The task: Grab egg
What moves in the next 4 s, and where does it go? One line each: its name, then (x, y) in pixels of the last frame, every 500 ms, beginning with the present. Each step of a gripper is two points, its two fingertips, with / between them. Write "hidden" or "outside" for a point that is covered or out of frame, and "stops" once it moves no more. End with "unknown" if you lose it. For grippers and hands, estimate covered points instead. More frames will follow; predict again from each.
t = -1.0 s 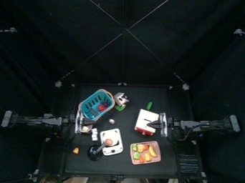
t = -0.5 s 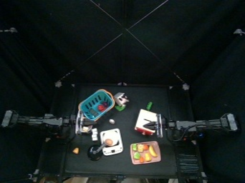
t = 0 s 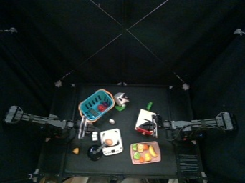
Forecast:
left gripper: (98, 130)/(98, 128) (102, 138)/(104, 134) (105, 144)/(108, 136) (106, 146)/(109, 137) (107, 146)/(110, 138) (108, 144)/(110, 137) (109, 143)/(111, 137) stops
right gripper: (139, 126)/(139, 127) (136, 127)/(136, 129) stops

